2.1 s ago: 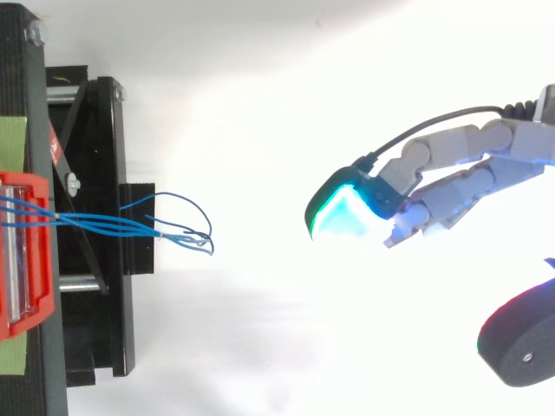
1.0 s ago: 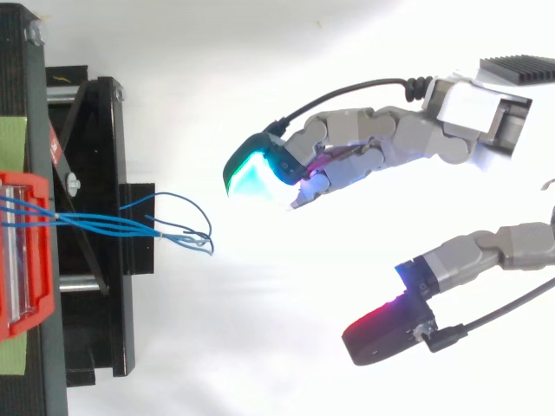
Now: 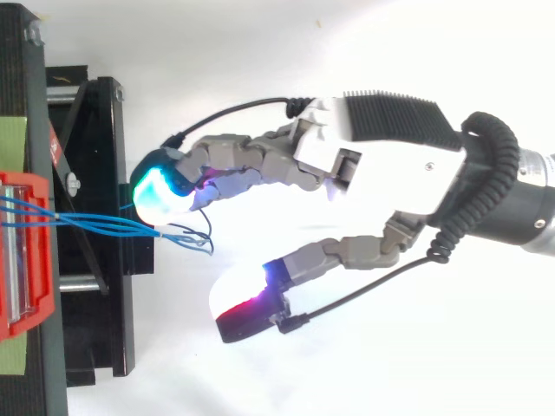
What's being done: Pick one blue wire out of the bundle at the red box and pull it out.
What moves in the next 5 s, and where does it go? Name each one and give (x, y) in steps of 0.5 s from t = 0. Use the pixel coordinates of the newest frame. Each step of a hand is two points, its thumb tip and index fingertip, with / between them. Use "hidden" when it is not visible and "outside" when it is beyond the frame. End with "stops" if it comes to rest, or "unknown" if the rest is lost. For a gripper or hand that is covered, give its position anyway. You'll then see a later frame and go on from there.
bundle of blue wires: (121, 225) (120, 230) (123, 240) (127, 246) (130, 258) (133, 271) (130, 293) (132, 302) (135, 318) (140, 311) (144, 307)
robot hand: (213, 305)/(156, 220) (196, 312)/(139, 229) (177, 335)/(118, 256) (177, 338)/(130, 268) (181, 341)/(138, 286) (185, 345)/(147, 304) (166, 354)/(121, 328) (173, 362)/(134, 350) (193, 379)/(164, 383) (208, 374)/(182, 377) (221, 377)/(197, 376)

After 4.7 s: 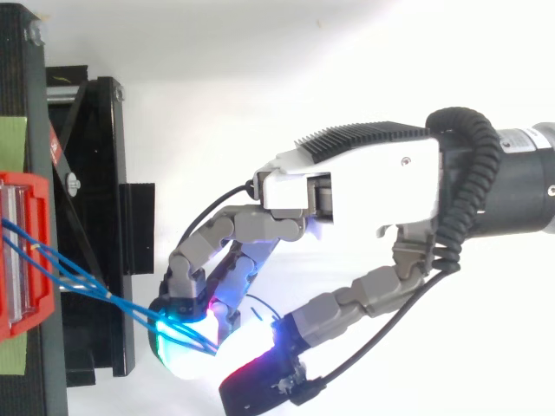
bundle of blue wires: (142, 309) (146, 307) (149, 305) (158, 314) (162, 314) (161, 316) (170, 318) (169, 315) (164, 306) (164, 302) (159, 282)
robot hand: (214, 373)/(190, 375) (225, 379)/(202, 377) (237, 386)/(214, 378) (246, 399)/(224, 391) (254, 403)/(228, 393) (262, 405)/(227, 395) (258, 406)/(232, 395) (244, 398)/(229, 394) (224, 388)/(222, 386) (227, 389)/(222, 381) (221, 361)/(217, 352)

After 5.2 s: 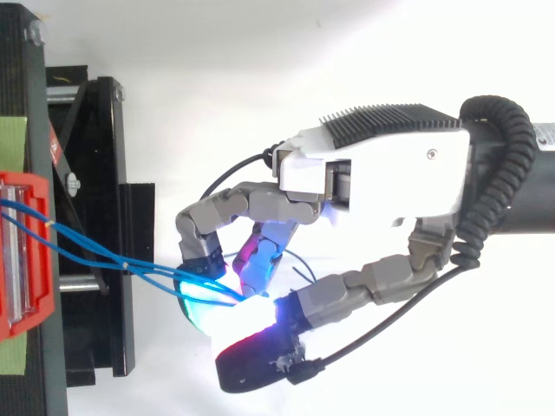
bundle of blue wires: (154, 270) (154, 276) (160, 257) (167, 213) (173, 168) (173, 140) (143, 190) (120, 231) (100, 234) (102, 235) (104, 236)
robot hand: (213, 341)/(214, 334) (208, 359)/(201, 347) (225, 331)/(214, 312) (236, 252)/(234, 232) (246, 173)/(253, 153) (250, 127)/(264, 106) (239, 189)/(245, 170) (236, 215)/(244, 199) (252, 226)/(260, 203) (231, 239)/(236, 214) (210, 252)/(212, 224)

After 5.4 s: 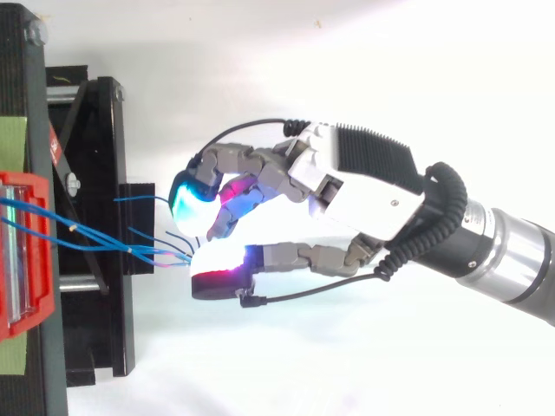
robot hand: (193, 263)/(193, 233) (176, 280)/(181, 249) (163, 292)/(168, 262) (157, 285)/(160, 262) (158, 283)/(164, 261) (174, 279)/(176, 253) (180, 271)/(177, 244) (180, 269)/(174, 244) (183, 278)/(175, 253) (177, 284)/(168, 260) (154, 285)/(142, 276)

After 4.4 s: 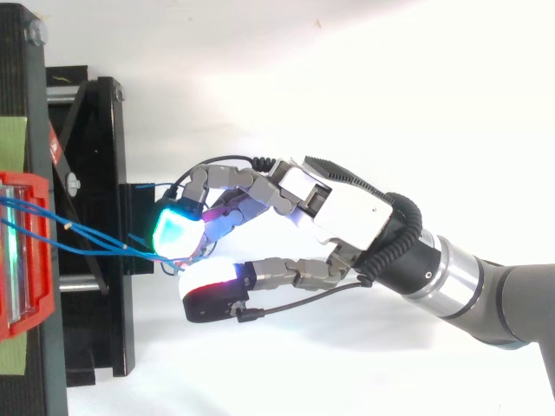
bundle of blue wires: (109, 237) (108, 240) (106, 239) (107, 236) (108, 234) (109, 236) (112, 244) (114, 251) (112, 246) (115, 238) (128, 229)
robot hand: (181, 283)/(173, 257) (158, 285)/(147, 273) (150, 292)/(140, 274) (160, 288)/(152, 266) (168, 280)/(159, 262) (167, 281)/(158, 269) (166, 289)/(155, 281) (165, 298)/(153, 294) (163, 294)/(149, 290) (166, 279)/(154, 276) (177, 265)/(167, 263)

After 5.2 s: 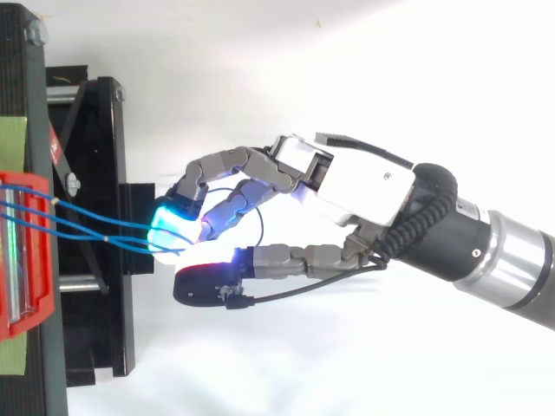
bundle of blue wires: (128, 227) (131, 225) (129, 232) (130, 232) (130, 230) (128, 230) (124, 235) (117, 231) (123, 235) (128, 235) (132, 236)
robot hand: (177, 263)/(166, 261) (182, 261)/(172, 256) (185, 278)/(174, 256) (180, 260)/(175, 256) (178, 253)/(174, 254) (179, 253)/(172, 251) (183, 278)/(172, 250) (177, 245)/(174, 250) (174, 244)/(173, 250) (178, 245)/(176, 252) (183, 246)/(178, 253)

